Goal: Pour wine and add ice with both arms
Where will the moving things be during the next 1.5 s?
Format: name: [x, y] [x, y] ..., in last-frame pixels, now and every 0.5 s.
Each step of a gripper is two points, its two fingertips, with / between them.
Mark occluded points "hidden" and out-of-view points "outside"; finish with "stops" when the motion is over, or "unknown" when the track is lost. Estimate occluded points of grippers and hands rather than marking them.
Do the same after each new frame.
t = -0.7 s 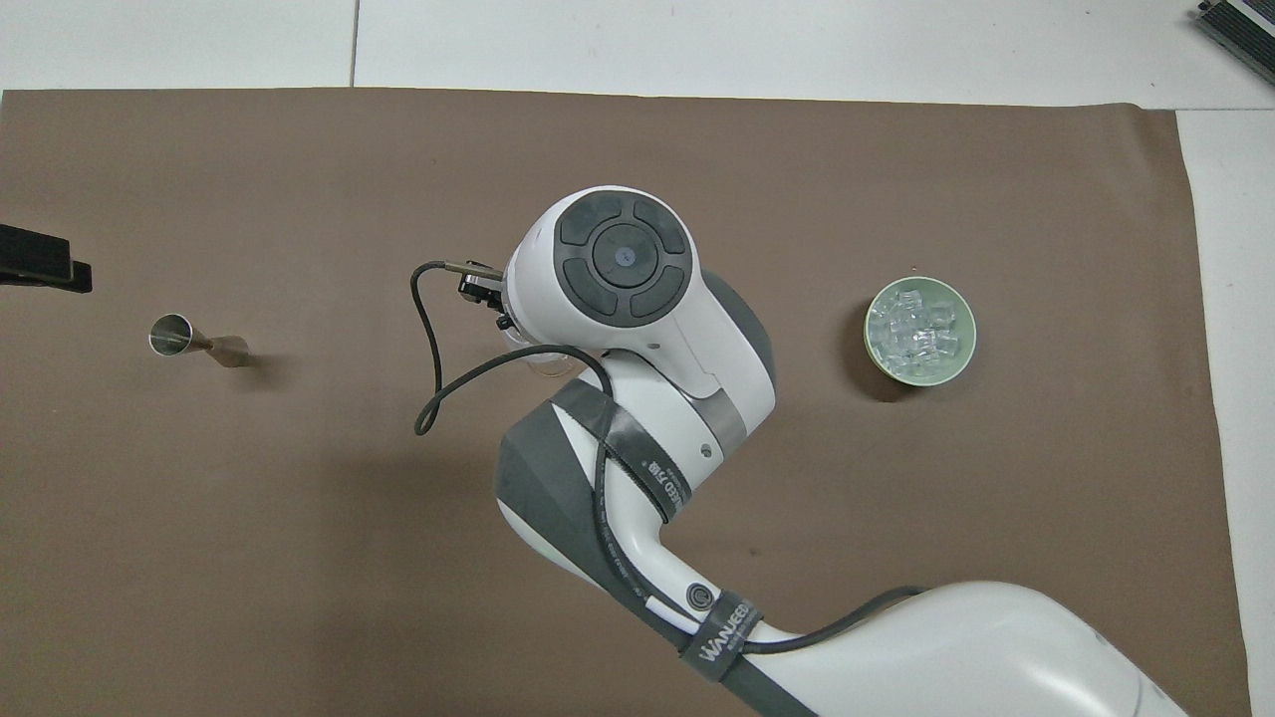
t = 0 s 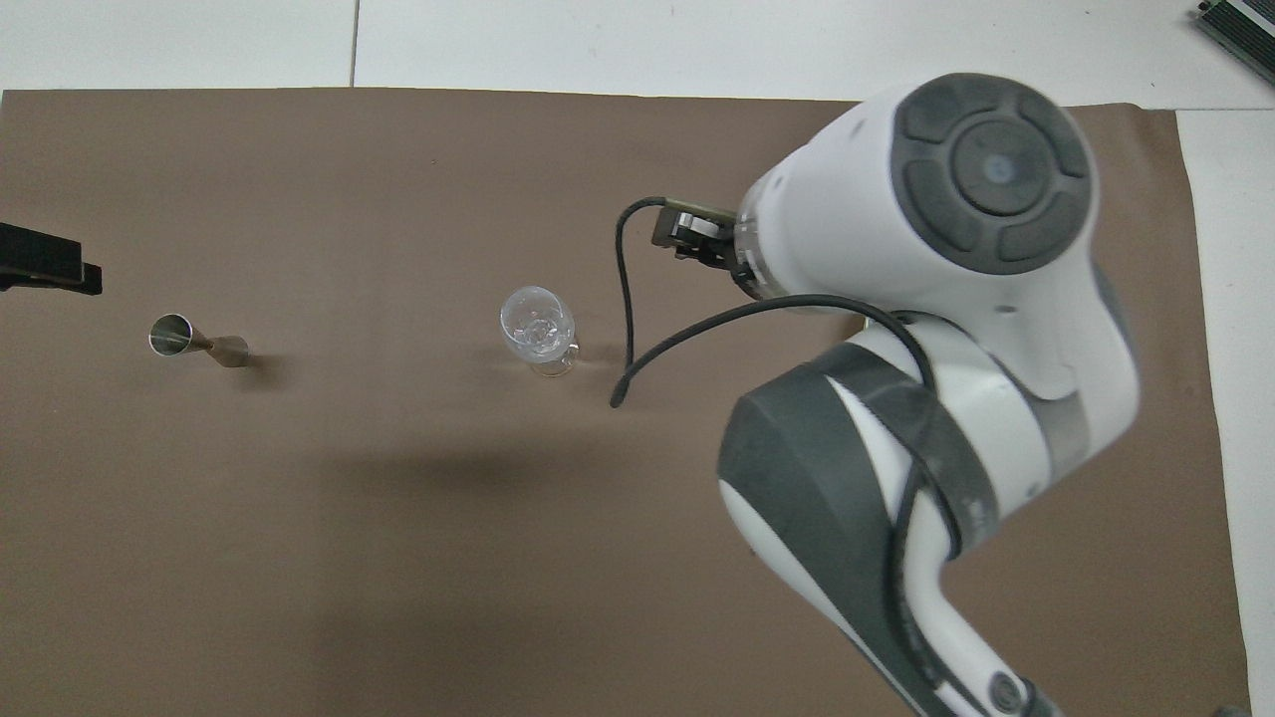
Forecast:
robot's left gripper: [90, 280]/outside [87, 282]/outside [78, 288]/outside [74, 301]/outside
robot's right gripper: [782, 281]/[685, 248] [970, 332]/[862, 301] [1037, 364]/[923, 341] [1135, 368]/[1020, 355]

